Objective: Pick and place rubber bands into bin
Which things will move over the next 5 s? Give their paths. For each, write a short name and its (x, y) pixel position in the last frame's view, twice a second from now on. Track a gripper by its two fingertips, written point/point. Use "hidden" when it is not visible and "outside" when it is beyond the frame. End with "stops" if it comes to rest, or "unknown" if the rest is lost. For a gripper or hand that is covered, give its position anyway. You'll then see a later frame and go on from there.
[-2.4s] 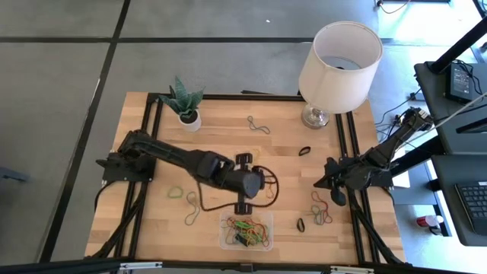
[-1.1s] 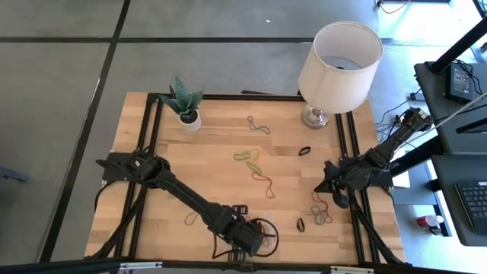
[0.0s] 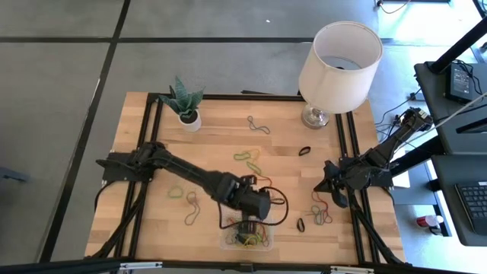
robot's left gripper: (258, 208)/(258, 208) (251, 190)/(251, 190) (226, 172)/(226, 172) (215, 168)/(215, 168) (216, 168)/(216, 168) (216, 168)/(216, 168) (216, 167)/(216, 167) (213, 162)/(213, 162) (206, 166)/(206, 166) stops
robot's right gripper: (314, 191)/(314, 191) (308, 181)/(308, 181) (303, 161)/(303, 161) (302, 150)/(307, 149) (306, 151)/(313, 149) (308, 152)/(309, 152) (308, 156)/(308, 156) (278, 183)/(278, 183) (260, 215)/(260, 215) (262, 223)/(264, 220) (262, 227)/(265, 222)

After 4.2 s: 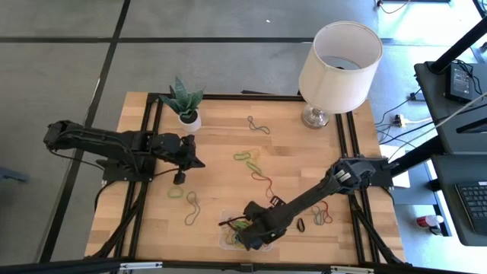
robot's left gripper: (205, 167)/(205, 167) (205, 168)/(205, 168) (206, 167)/(206, 167) (208, 165)/(208, 165) (230, 160)/(230, 160) (261, 137)/(263, 141) (265, 126)/(270, 130) (256, 131)/(262, 135) (256, 133)/(256, 133) (263, 128)/(263, 128) (260, 124)/(266, 128)
robot's right gripper: (263, 221)/(263, 221) (262, 224)/(265, 220) (263, 224)/(266, 219) (276, 198)/(276, 197) (294, 192)/(294, 191) (307, 183)/(307, 183) (307, 184)/(307, 184) (308, 188)/(308, 188) (306, 190)/(306, 189) stops

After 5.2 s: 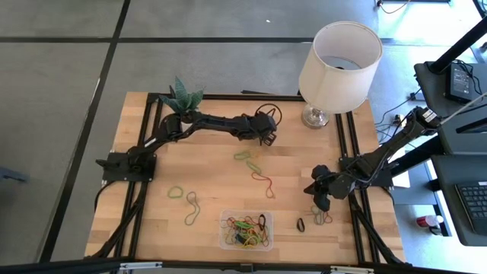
robot's left gripper: (258, 127)/(263, 131) (259, 138)/(259, 138) (260, 150)/(260, 150) (250, 181)/(250, 181) (253, 212)/(253, 212) (248, 228)/(248, 228) (237, 232)/(238, 236) (242, 225)/(243, 234) (228, 211)/(228, 211) (208, 196)/(208, 196) (200, 182)/(200, 182)
robot's right gripper: (304, 193)/(304, 192) (304, 191)/(304, 191) (299, 188)/(299, 188) (294, 198)/(294, 198) (296, 199)/(296, 199) (297, 202)/(297, 201) (298, 203)/(298, 203) (298, 203)/(298, 203) (314, 206)/(315, 205) (316, 215)/(320, 213) (317, 217)/(317, 217)

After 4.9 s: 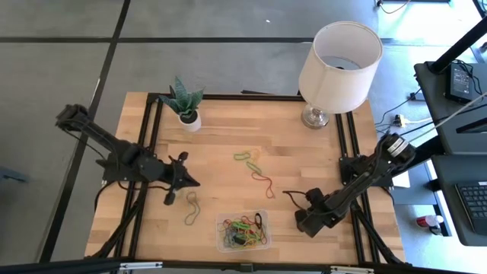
grey rubber band: hidden (298, 204) hidden hidden hidden hidden hidden (256, 232) stops
robot's left gripper: (200, 185)/(200, 185) (198, 177)/(198, 177) (197, 178)/(197, 178) (197, 178)/(197, 179) (197, 178)/(197, 179) (197, 178)/(197, 179) (197, 181)/(196, 181) (204, 183)/(204, 183) (205, 181)/(205, 181) (178, 186)/(179, 187) (171, 190)/(174, 194)
robot's right gripper: (316, 216)/(318, 216) (312, 209)/(312, 209) (273, 216)/(273, 216) (255, 227)/(255, 227) (257, 233)/(260, 228) (258, 233)/(264, 225) (266, 225)/(266, 225) (285, 210)/(285, 210) (302, 196)/(302, 196) (310, 189)/(310, 188) (311, 188)/(311, 188)

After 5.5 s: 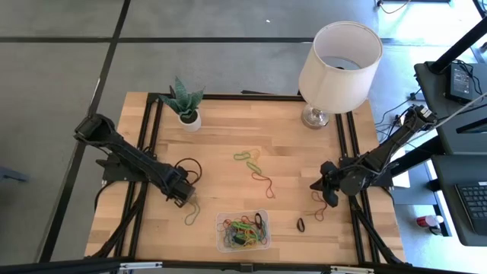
robot's left gripper: (172, 193)/(173, 193) (190, 195)/(190, 195) (230, 211)/(230, 211) (238, 219)/(238, 222) (241, 206)/(241, 212) (242, 192)/(242, 192) (216, 184)/(216, 184) (195, 176)/(195, 176) stops
robot's right gripper: (310, 189)/(310, 188) (310, 188)/(310, 188) (310, 188)/(310, 188) (310, 189)/(310, 188) (310, 189)/(310, 189) (309, 190)/(309, 190) (294, 186)/(294, 186) (250, 160)/(251, 159) (253, 156)/(259, 153) (258, 159)/(261, 157) (269, 145)/(269, 145)

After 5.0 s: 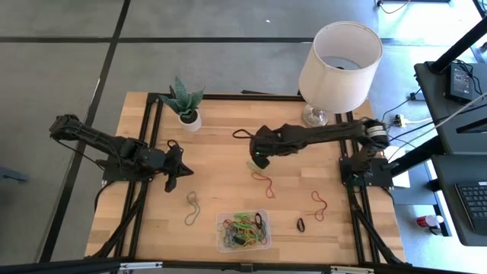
robot's left gripper: (194, 174)/(194, 174) (195, 174)/(195, 174) (194, 175)/(194, 176) (194, 177)/(194, 177) (193, 176)/(193, 176) (193, 176)/(193, 176) (196, 174)/(196, 179) (204, 180)/(204, 185) (189, 188)/(192, 191) (189, 195)/(190, 196) (203, 199)/(203, 199)
robot's right gripper: (269, 145)/(269, 145) (266, 157)/(266, 157) (244, 204)/(244, 204) (248, 229)/(248, 229) (252, 235)/(254, 234) (251, 235)/(259, 229) (270, 223)/(275, 219) (299, 224)/(300, 223) (305, 219)/(305, 218) (307, 220)/(307, 220) (308, 221)/(309, 221)

